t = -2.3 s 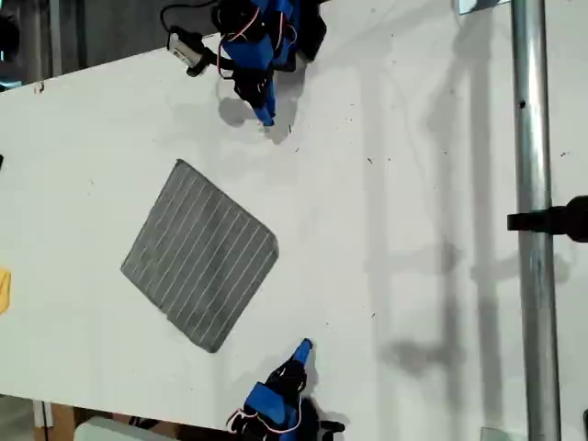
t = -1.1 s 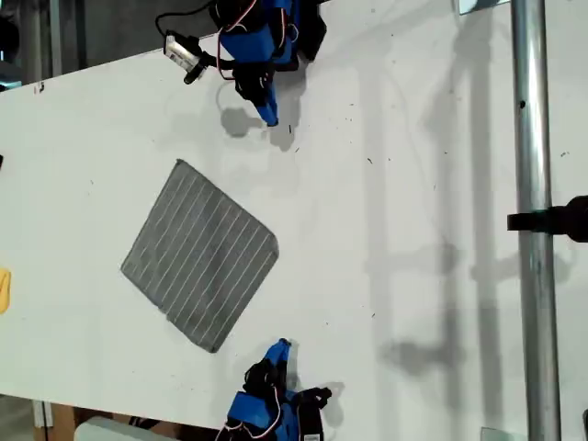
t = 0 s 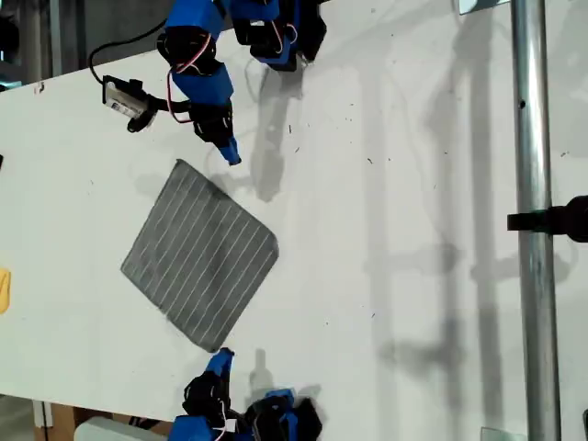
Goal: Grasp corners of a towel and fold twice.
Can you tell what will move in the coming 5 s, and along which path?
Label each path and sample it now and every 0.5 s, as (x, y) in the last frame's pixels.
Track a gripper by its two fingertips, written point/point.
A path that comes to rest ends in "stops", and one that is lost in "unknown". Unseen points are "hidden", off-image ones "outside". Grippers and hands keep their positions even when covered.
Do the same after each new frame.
gray striped towel: (199, 255) (199, 255) (199, 255) (199, 255) (199, 255) (199, 255) (205, 252) (213, 246) (222, 233) (228, 227) (229, 226)
robot's left gripper: (230, 346)/(230, 346) (219, 347)/(219, 346) (209, 356)/(209, 356) (209, 356)/(209, 356) (210, 355)/(210, 355) (208, 352)/(208, 352) (209, 352)/(209, 351) (213, 352)/(213, 352) stops
robot's right gripper: (232, 162)/(232, 161) (230, 203)/(230, 203) (241, 231)/(240, 228) (254, 236)/(245, 222) (249, 247)/(249, 246) (257, 248)/(257, 248) (263, 243)/(263, 243) (278, 220)/(278, 219) (287, 190)/(286, 190) (285, 181)/(285, 180) (250, 177)/(250, 176)

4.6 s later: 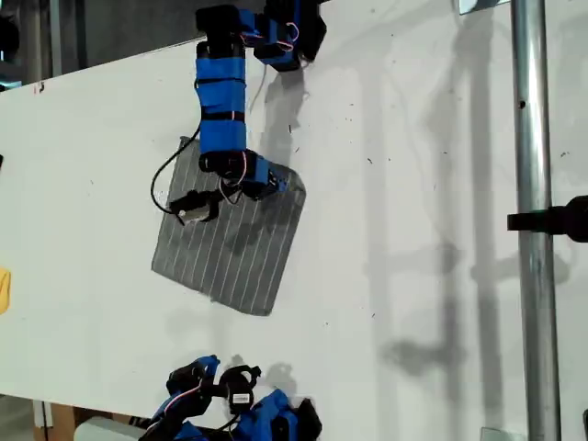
robot's left gripper: (212, 356)/(212, 356) (215, 355)/(215, 355) (220, 355)/(220, 355) (223, 354)/(223, 354) (223, 354)/(223, 354) (223, 354)/(223, 354) (218, 338)/(218, 335) (213, 321)/(218, 299) (245, 311)/(252, 290) (255, 311)/(260, 294) (255, 308)/(255, 307)
robot's right gripper: (280, 183)/(280, 183) (246, 173)/(246, 173) (242, 170)/(240, 165) (266, 176)/(257, 157) (286, 179)/(277, 164) (290, 180)/(288, 177) stops

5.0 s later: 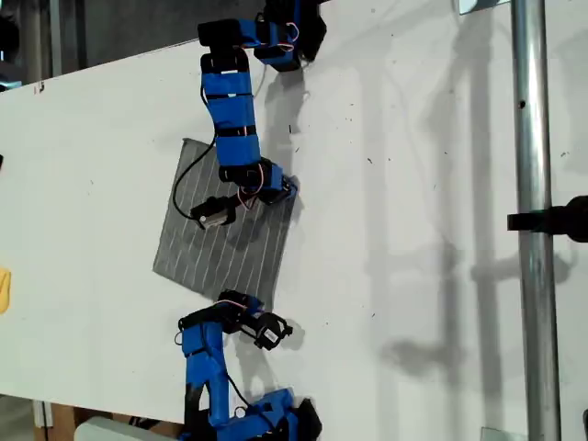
gray striped towel: (226, 226) (233, 230) (240, 234) (237, 235) (213, 231) (222, 231) (222, 233) stops
robot's left gripper: (255, 308)/(255, 307) (259, 310)/(259, 310) (275, 319)/(275, 318) (219, 305)/(219, 304) (185, 299)/(185, 298) (207, 293)/(207, 292) (209, 298)/(210, 297) (199, 315)/(201, 297) (230, 341)/(231, 323) (305, 348)/(305, 336) (304, 342)/(303, 334)
robot's right gripper: (290, 181)/(290, 181) (294, 188)/(294, 187) (303, 193)/(302, 192) (239, 184)/(238, 184) (186, 171)/(186, 170) (235, 165)/(235, 165) (244, 171)/(244, 170) (228, 147)/(227, 128) (263, 112)/(268, 90) (278, 106)/(285, 79) (246, 134)/(253, 106)

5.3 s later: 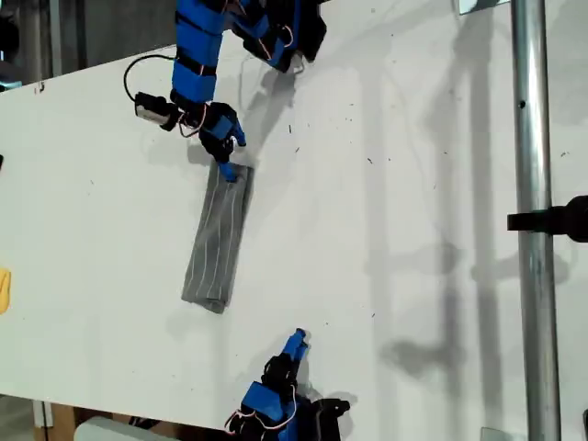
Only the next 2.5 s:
gray striped towel: (219, 235) (216, 244) (239, 199) (263, 152) (261, 160) (260, 165)
robot's right gripper: (239, 149)/(247, 122) (224, 187)/(229, 171) (233, 138)/(233, 138) (243, 147)/(243, 146) (232, 184)/(233, 160) (175, 131)/(175, 130)

